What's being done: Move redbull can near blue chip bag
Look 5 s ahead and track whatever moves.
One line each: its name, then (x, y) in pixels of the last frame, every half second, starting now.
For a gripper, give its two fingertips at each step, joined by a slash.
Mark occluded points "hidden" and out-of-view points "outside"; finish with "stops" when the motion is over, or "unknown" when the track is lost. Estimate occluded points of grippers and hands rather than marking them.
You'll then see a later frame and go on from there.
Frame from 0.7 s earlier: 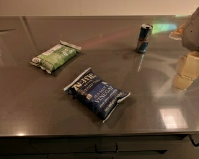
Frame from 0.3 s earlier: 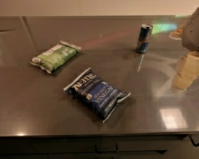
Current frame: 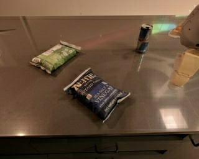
robot gripper: (173, 87)/(170, 34) (162, 73)/(166, 27) (154, 62)/(162, 25) (149, 52)/(160, 24) (143, 42)/(157, 24) (141, 38)/(152, 24) (139, 38)/(150, 25) (139, 39)/(148, 26) (141, 37)/(147, 28) (142, 34)/(146, 29) (141, 34)/(144, 28)

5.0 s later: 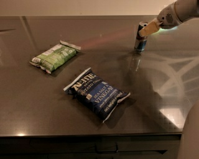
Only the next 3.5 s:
Red Bull can: (141, 36) (139, 41) (135, 48) (131, 55) (126, 59) (121, 62) (119, 65) (118, 66)
robot gripper: (141, 34)/(144, 28) (139, 38)/(142, 31) (136, 45)/(139, 36) (132, 53)/(135, 43) (127, 57)/(129, 46) (123, 61)/(123, 50) (121, 64)/(121, 52) (120, 65)/(120, 53)

